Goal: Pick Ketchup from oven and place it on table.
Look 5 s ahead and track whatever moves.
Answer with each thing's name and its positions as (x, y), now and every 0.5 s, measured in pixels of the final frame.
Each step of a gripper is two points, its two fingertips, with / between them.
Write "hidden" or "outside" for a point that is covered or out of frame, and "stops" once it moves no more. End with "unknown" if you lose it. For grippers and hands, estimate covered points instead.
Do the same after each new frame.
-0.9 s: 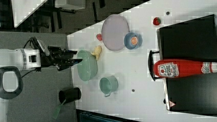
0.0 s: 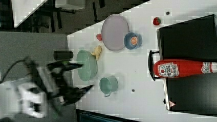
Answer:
red ketchup bottle: (185, 68) (185, 68) (185, 68) (186, 65) (173, 62) (130, 57) (91, 53) (108, 61) (123, 64) (136, 61) (136, 61)
black robot gripper: (83, 65)/(94, 85) (125, 62)/(132, 82) (164, 60)/(166, 79) (165, 60)/(168, 76) (154, 59)/(157, 72) (116, 54)/(122, 68) (84, 51)/(90, 64) (102, 60)/(107, 70) (118, 63)/(123, 72) (130, 61)/(135, 71) (106, 55)/(113, 67)

